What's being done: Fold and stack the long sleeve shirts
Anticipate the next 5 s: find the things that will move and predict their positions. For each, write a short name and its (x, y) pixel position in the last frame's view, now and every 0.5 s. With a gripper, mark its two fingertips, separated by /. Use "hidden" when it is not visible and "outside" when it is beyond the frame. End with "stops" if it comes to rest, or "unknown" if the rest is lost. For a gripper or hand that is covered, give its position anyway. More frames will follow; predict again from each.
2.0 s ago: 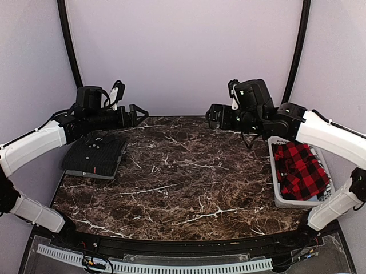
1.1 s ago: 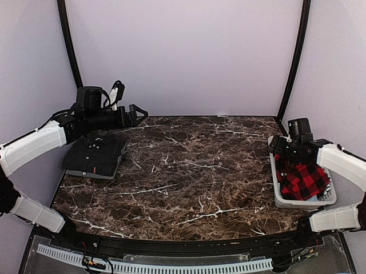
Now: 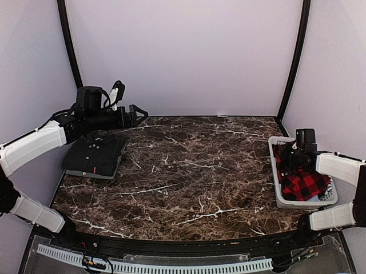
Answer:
red and black plaid shirt: (300, 172) (300, 171) (296, 161) (243, 155) (189, 149) (187, 166) (186, 167) (186, 167) (186, 167) (184, 166) (180, 168)
left gripper: (148, 114)/(148, 115) (148, 114)/(148, 115) (150, 114)/(150, 115) (151, 107)/(151, 110) (153, 101)/(153, 104) (159, 111)/(159, 114) (171, 129)/(170, 132) (172, 136)/(170, 142) (169, 139)/(166, 147) (165, 131)/(164, 135) (156, 121)/(156, 124)
right gripper: (281, 156)/(285, 163) (288, 142)/(289, 145) (285, 108)/(287, 112) (235, 88)/(236, 91) (184, 68)/(184, 71) (187, 104)/(189, 107) (183, 108)/(184, 111) (181, 106)/(182, 109) (182, 105)/(183, 109) (186, 112)/(188, 116) (201, 135)/(205, 141)

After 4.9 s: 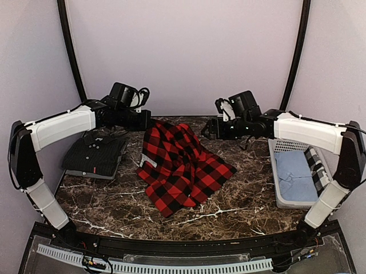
red and black plaid shirt: (180, 168) (180, 169) (180, 169) (180, 170) (183, 144) (186, 95) (193, 79) (192, 135) (192, 165) (192, 174) (192, 174)
left gripper: (156, 120)/(156, 123) (155, 123)/(155, 126) (155, 124)/(155, 127) (156, 124)/(156, 127) (148, 98)/(147, 101) (133, 50)/(132, 54) (126, 18)/(125, 22) (143, 67)/(142, 70) (140, 102)/(135, 106) (135, 136)/(128, 141) (131, 174)/(127, 180)
right gripper: (202, 131)/(206, 137) (192, 164)/(194, 172) (193, 169)/(195, 174) (195, 165)/(196, 169) (209, 129)/(210, 133) (236, 73)/(236, 77) (265, 31)/(265, 36) (238, 69)/(238, 73) (226, 103)/(228, 108) (216, 126)/(220, 132) (203, 145)/(207, 152)

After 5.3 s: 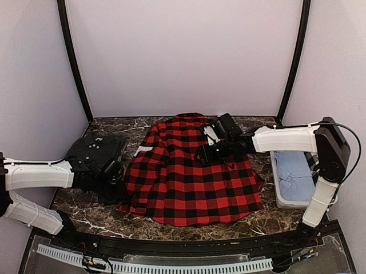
left gripper: (129, 197)/(126, 204) (129, 193)/(126, 198) (117, 147)/(115, 150) (112, 101)/(111, 105) (131, 98)/(130, 101) (159, 115)/(158, 118) (161, 115)/(160, 118) (144, 146)/(142, 151) (136, 195)/(133, 201) (135, 208)/(132, 214) (134, 211)/(131, 216)
right gripper: (194, 156)/(200, 164) (195, 158)/(200, 166) (195, 159)/(201, 166) (193, 156)/(199, 164) (182, 143)/(187, 151) (164, 123)/(167, 132) (161, 123)/(163, 129) (171, 130)/(173, 135) (174, 139)/(175, 143) (173, 147)/(175, 151) (170, 156)/(172, 159)

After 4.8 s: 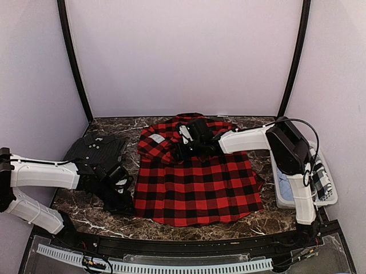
red and black plaid shirt: (196, 174) (195, 175) (188, 177) (187, 177) (187, 177) (188, 177) (189, 176) (194, 174) (200, 174) stops
left gripper: (136, 211)/(132, 216) (132, 212)/(130, 216) (124, 209)/(122, 214) (125, 206)/(122, 211) (123, 214)/(121, 219) (125, 213)/(123, 217) (128, 203)/(127, 205) (148, 194)/(146, 197) (172, 200)/(170, 202) (174, 209)/(172, 211) (175, 211)/(173, 213)
right gripper: (172, 152)/(174, 156) (168, 161)/(170, 165) (159, 151)/(161, 155) (159, 127)/(160, 131) (163, 123)/(165, 127) (163, 123)/(164, 127) (164, 111)/(166, 115) (181, 98)/(182, 102) (206, 102)/(207, 106) (213, 105)/(214, 109) (218, 107)/(219, 111)

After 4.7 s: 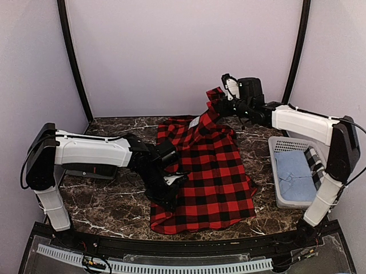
left gripper: (175, 210)/(173, 212) (175, 212)/(173, 214) (179, 215)/(175, 217) (176, 190)/(169, 194) (165, 175)/(157, 180) (163, 178)/(155, 183) (170, 185)/(163, 190) (172, 187)/(168, 191) (171, 189)/(168, 192) (164, 197)/(161, 200) (163, 202)/(160, 205)
right gripper: (216, 106)/(217, 110) (219, 109)/(221, 113) (220, 117)/(221, 121) (208, 134)/(210, 138) (185, 163)/(187, 166) (178, 178)/(182, 181) (185, 185)/(189, 188) (183, 187)/(187, 191) (183, 188)/(186, 191) (181, 192)/(184, 195) (182, 197)/(185, 200)

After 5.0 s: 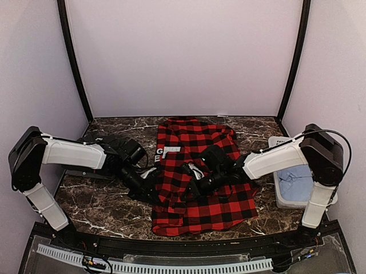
red and black plaid shirt: (202, 179) (202, 179) (202, 179) (202, 179) (201, 179) (188, 179) (178, 179) (177, 180) (177, 180) (178, 180) (180, 179)
left gripper: (163, 203)/(160, 205) (161, 205)/(157, 208) (157, 176)/(151, 181) (159, 179)/(155, 183) (158, 180)/(156, 183) (146, 175)/(144, 179) (137, 177)/(133, 181) (136, 177)/(132, 182) (140, 163)/(135, 169) (143, 156)/(137, 162) (144, 153)/(139, 158)
right gripper: (182, 197)/(185, 200) (182, 201)/(186, 204) (190, 185)/(196, 190) (200, 166)/(206, 173) (210, 147)/(215, 156) (219, 159)/(222, 168) (225, 176)/(228, 183) (226, 190)/(230, 197) (227, 196)/(230, 201) (234, 185)/(236, 190) (247, 149)/(250, 153)

